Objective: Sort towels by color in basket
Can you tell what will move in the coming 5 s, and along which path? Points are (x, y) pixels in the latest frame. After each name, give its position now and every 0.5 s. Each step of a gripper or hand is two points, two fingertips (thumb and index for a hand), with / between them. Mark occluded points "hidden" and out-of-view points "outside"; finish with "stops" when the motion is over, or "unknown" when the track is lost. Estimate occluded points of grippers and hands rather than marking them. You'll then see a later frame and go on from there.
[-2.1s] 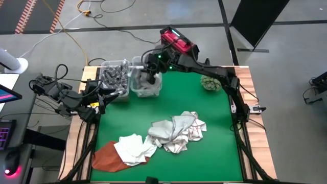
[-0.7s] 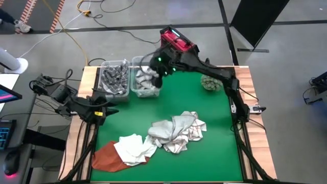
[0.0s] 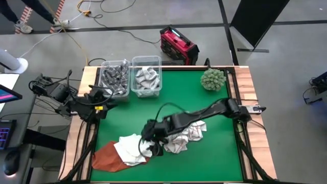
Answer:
white towel: (134, 149) (134, 149) (131, 144) (133, 110) (143, 72) (149, 57) (144, 69) (145, 72) (146, 72) (147, 73) (147, 79)
robot's left gripper: (114, 101)/(117, 105) (119, 101)/(120, 105) (119, 103)/(120, 107) (119, 88)/(121, 94) (114, 81)/(116, 85) (110, 78)/(112, 81) (110, 78)/(112, 82) (110, 78)/(112, 82) (110, 78)/(112, 82) (111, 80)/(113, 84) (113, 81)/(115, 85)
robot's right gripper: (147, 149)/(145, 138) (145, 156)/(143, 146) (138, 141)/(138, 140) (129, 89)/(130, 89) (142, 42)/(142, 42) (155, 17)/(155, 17) (140, 71)/(140, 71) (152, 72)/(152, 72) (149, 83)/(151, 77) (143, 62)/(147, 55) (144, 84)/(143, 79)

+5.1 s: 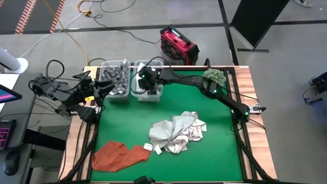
light gray towel: (169, 130) (169, 130) (169, 130) (169, 130) (169, 130) (169, 130) (169, 130) (167, 132) (158, 125) (143, 114) (136, 79)
robot's left gripper: (113, 81)/(115, 85) (114, 84)/(116, 88) (114, 84)/(116, 89) (114, 85)/(116, 89) (115, 86)/(116, 90) (115, 89)/(117, 93) (117, 95)/(117, 100) (117, 96)/(117, 101) (117, 97)/(117, 102) (113, 88)/(114, 93) (111, 84)/(112, 88)
robot's right gripper: (145, 86)/(144, 81) (144, 69)/(145, 65) (149, 73)/(150, 70) (148, 78)/(148, 75) (150, 68)/(152, 64) (160, 112)/(162, 105) (170, 131)/(174, 124) (174, 137)/(176, 130) (172, 135)/(173, 135) (146, 113)/(146, 113) (146, 55)/(147, 55)

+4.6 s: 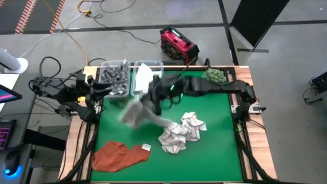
light gray towel: (140, 111) (135, 71) (153, 72) (145, 78) (146, 79) (147, 79) (148, 80) stops
robot's left gripper: (112, 86)/(112, 90) (111, 84)/(112, 88) (111, 83)/(112, 87) (111, 83)/(111, 87) (111, 84)/(112, 88) (111, 84)/(112, 88) (111, 84)/(112, 88) (111, 85)/(113, 89) (111, 86)/(113, 90) (117, 104)/(117, 110) (122, 119)/(122, 125)
robot's right gripper: (141, 100)/(141, 100) (151, 57)/(151, 57) (160, 59)/(160, 59) (144, 71)/(144, 71) (148, 62)/(148, 62) (146, 80)/(146, 79) (149, 77)/(152, 71) (141, 85)/(144, 79) (140, 73)/(142, 69) (151, 102)/(153, 95) (176, 139)/(177, 132)

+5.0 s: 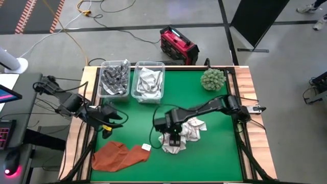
white towel with red stripes: (182, 133) (182, 133) (149, 117) (149, 78) (156, 76) (153, 77) (150, 79) (149, 80) stops
robot's left gripper: (122, 119)/(122, 125) (121, 121)/(121, 127) (117, 102)/(117, 108) (112, 91)/(113, 96) (109, 83)/(110, 88) stops
robot's right gripper: (176, 139)/(177, 132) (172, 138)/(172, 136) (145, 109)/(145, 109) (167, 50)/(167, 50) (157, 61)/(157, 60) (156, 52)/(156, 51) (152, 71)/(153, 71) (149, 82)/(149, 82) (146, 87)/(147, 85) (151, 82)/(153, 74) (139, 84)/(142, 77)

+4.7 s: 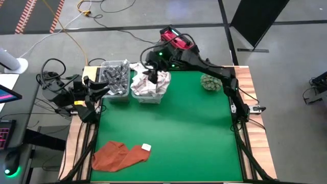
robot's left gripper: (109, 84)/(110, 89) (109, 85)/(110, 90) (110, 86)/(110, 90) (110, 86)/(110, 91) (110, 87)/(110, 91) (111, 90)/(111, 95) stops
robot's right gripper: (143, 74)/(146, 66) (147, 92)/(149, 85) (144, 78)/(146, 70) (141, 82)/(143, 75) (143, 78)/(144, 71) (164, 82)/(165, 74) (167, 83)/(167, 80) (153, 76)/(153, 76) (148, 91)/(148, 90) (152, 85)/(152, 82) (144, 79)/(145, 71)

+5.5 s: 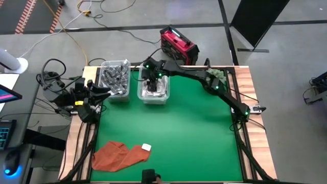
rust orange towel: (119, 157) (119, 157) (119, 157) (119, 157) (119, 157) (119, 157) (123, 154) (128, 139) (120, 103) (109, 82) (101, 69)
human hand: (155, 183)/(157, 177) (158, 183)/(159, 175) (160, 183)/(161, 173) (161, 183)/(165, 177) outside outside outside outside outside outside outside
robot's left gripper: (111, 90)/(111, 94) (111, 92)/(111, 96) (112, 91)/(112, 95) (114, 96)/(114, 101) (115, 134)/(116, 140) (108, 144)/(106, 151) (110, 149)/(109, 150) (120, 135)/(120, 135) (108, 93)/(108, 93) (98, 72)/(98, 72) (89, 62)/(89, 62)
robot's right gripper: (147, 84)/(147, 78) (148, 74)/(149, 68) (149, 77)/(149, 72) (149, 72)/(151, 67) (157, 81)/(159, 74) (158, 99)/(161, 91) (155, 99)/(159, 91) (156, 97)/(159, 90) (153, 96)/(157, 88) (147, 100)/(150, 93) (143, 95)/(146, 88)

